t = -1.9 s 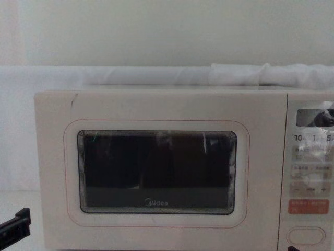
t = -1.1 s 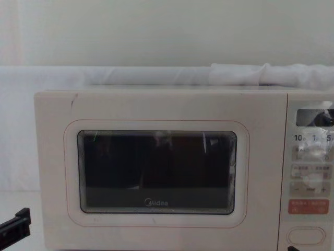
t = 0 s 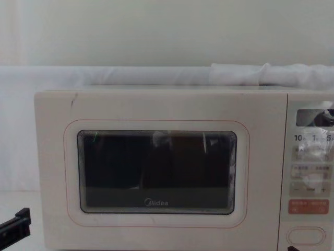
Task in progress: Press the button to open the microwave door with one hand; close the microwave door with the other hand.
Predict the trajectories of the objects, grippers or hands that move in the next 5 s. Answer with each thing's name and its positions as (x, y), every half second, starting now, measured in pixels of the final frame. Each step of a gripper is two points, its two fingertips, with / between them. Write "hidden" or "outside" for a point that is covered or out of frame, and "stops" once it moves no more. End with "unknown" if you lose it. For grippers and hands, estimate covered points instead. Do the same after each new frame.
right black gripper: (291, 249)/(333, 246) (291, 249)/(333, 246) (293, 249)/(333, 245) (305, 247)/(328, 243) (314, 246)/(323, 243) (314, 243)/(319, 241) (317, 248)/(322, 247) (317, 248)/(321, 247) (315, 245)/(320, 244) (310, 242)/(315, 240) (307, 238)/(311, 236)

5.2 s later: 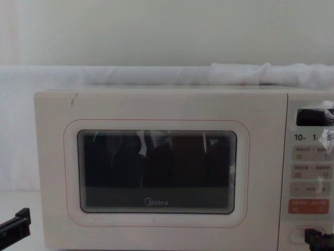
cream microwave door with window: (161, 171) (161, 171) (161, 171) (159, 173) (132, 181) (43, 183) (27, 185) (30, 186) stops
right black gripper: (307, 236)/(311, 234) (305, 236)/(309, 235) (304, 236)/(308, 235) (301, 233)/(305, 231) (300, 230)/(304, 228) (307, 230)/(312, 228) (314, 227)/(318, 225) (325, 232)/(329, 230) outside outside outside

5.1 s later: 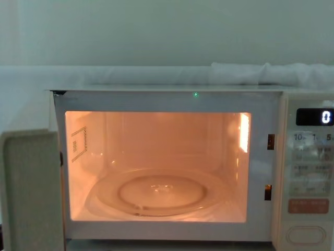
left black gripper: (26, 213)/(28, 220) (26, 213)/(28, 220) (26, 213)/(28, 220) (26, 213)/(28, 220) (26, 213)/(28, 220) (26, 213)/(28, 220) (25, 214)/(27, 220) (16, 221)/(18, 228) outside outside outside

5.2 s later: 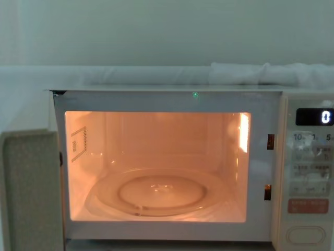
cream microwave door with window: (31, 186) (31, 186) (31, 186) (31, 186) (32, 186) (99, 184) (145, 181) (164, 178) (167, 175) (167, 174) (166, 172)
left black gripper: outside outside outside outside (10, 125)/(15, 129) (56, 124)/(60, 127) (116, 125)/(120, 128) (171, 119)/(175, 122) (190, 116)/(193, 119) (206, 111)/(209, 113) (223, 105)/(226, 107)

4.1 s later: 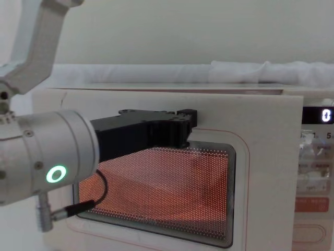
cream microwave door with window: (168, 175) (166, 174) (165, 172) (164, 170) stops
left black gripper: (192, 116)/(195, 119) (209, 110)/(212, 112) (226, 104)/(230, 106) (230, 110)/(233, 112) (235, 107)/(239, 109) (237, 103)/(241, 105) (238, 101)/(242, 103) (241, 104)/(245, 106) (232, 120)/(237, 122) (194, 138)/(199, 141) (120, 145)/(126, 148)

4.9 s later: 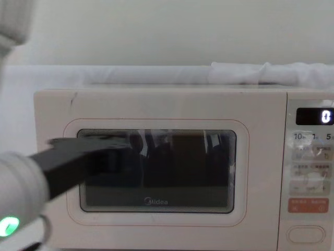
left black gripper: (120, 145)/(126, 148) outside outside outside outside outside outside (3, 202)/(5, 207) stops

